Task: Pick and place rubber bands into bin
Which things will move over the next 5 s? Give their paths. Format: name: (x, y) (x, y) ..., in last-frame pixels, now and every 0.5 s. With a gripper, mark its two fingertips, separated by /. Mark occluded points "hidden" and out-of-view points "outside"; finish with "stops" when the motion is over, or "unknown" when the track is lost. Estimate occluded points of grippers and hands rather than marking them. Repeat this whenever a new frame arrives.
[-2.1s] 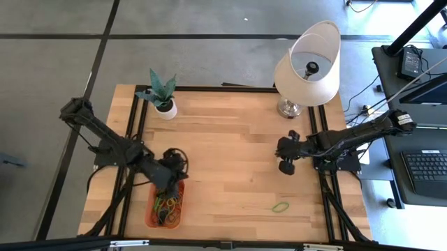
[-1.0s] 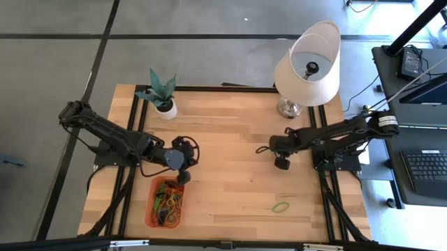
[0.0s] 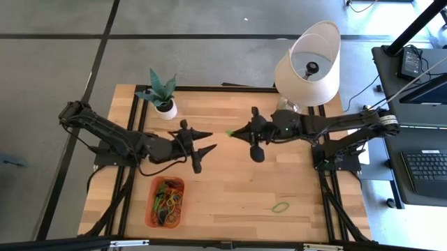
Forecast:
green rubber band: (230, 133) (223, 146) (222, 144) (221, 144) (221, 144) hidden hidden hidden hidden hidden hidden
robot's left gripper: (213, 135)/(217, 145) (219, 137)/(222, 147) (223, 141)/(225, 152) (224, 137)/(227, 147) (227, 145)/(227, 145) (224, 144)/(224, 145) (199, 155)/(199, 155) (172, 190)/(172, 190) (171, 202)/(171, 203) (168, 198)/(171, 203) (171, 184)/(173, 189)
robot's right gripper: (231, 136)/(231, 136) (223, 146)/(223, 146) (223, 146)/(223, 146) (223, 146)/(223, 146) (223, 146)/(223, 146) (231, 145)/(231, 140) (247, 146)/(248, 140) (246, 144)/(247, 138) stops

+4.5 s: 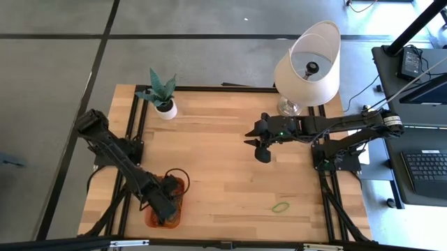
green rubber band: (280, 207) (280, 207) (280, 207) hidden hidden hidden hidden hidden (228, 165) (216, 149) (216, 149)
robot's left gripper: (168, 198)/(171, 203) (171, 184)/(173, 189) (180, 171)/(180, 171) (191, 172)/(191, 172) (196, 170)/(196, 170) (197, 170)/(197, 170) (199, 167)/(199, 167) (203, 159)/(203, 160) (211, 149)/(211, 160) (212, 140)/(215, 153) (220, 142)/(222, 150)
robot's right gripper: (244, 142)/(245, 136) (244, 142)/(246, 137) (254, 155)/(254, 154) (275, 188)/(275, 188) (283, 201)/(283, 198) (285, 205)/(284, 200) (283, 205)/(283, 205) (266, 191)/(266, 191) (235, 161)/(235, 161) (223, 146)/(223, 146) (223, 145)/(223, 145)

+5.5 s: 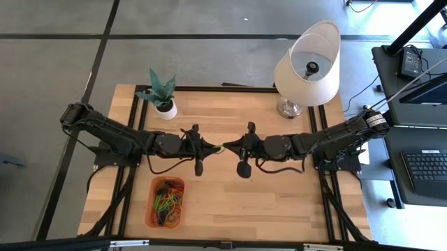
green rubber band: (217, 149) (199, 154) hidden hidden hidden (161, 203) stops
robot's left gripper: (221, 148)/(221, 148) (213, 148)/(213, 148) (176, 168)/(176, 168) (161, 192)/(161, 192) (162, 193)/(163, 196) (167, 171)/(167, 175) (190, 149)/(190, 149) (176, 132)/(176, 132) (174, 136)/(174, 136) (177, 139)/(177, 139) (177, 142)/(177, 142)
robot's right gripper: (223, 146)/(223, 145) (225, 147)/(227, 141) (231, 147)/(232, 142) (230, 142)/(232, 137) (231, 143)/(234, 138) (232, 143)/(234, 138) (233, 140)/(233, 140) (233, 140)/(233, 139) (232, 137)/(233, 136) (230, 142)/(230, 141) (230, 142)/(230, 142)

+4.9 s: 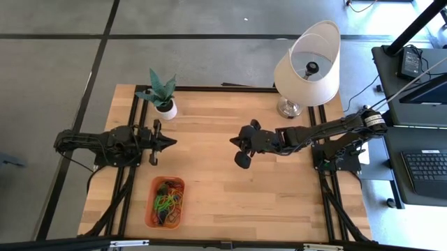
robot's right gripper: (230, 141)/(230, 141) (235, 146)/(235, 146) (261, 147)/(261, 147) (278, 146)/(278, 146) (284, 142)/(284, 142) (284, 141)/(284, 141) (280, 144)/(280, 143) stops

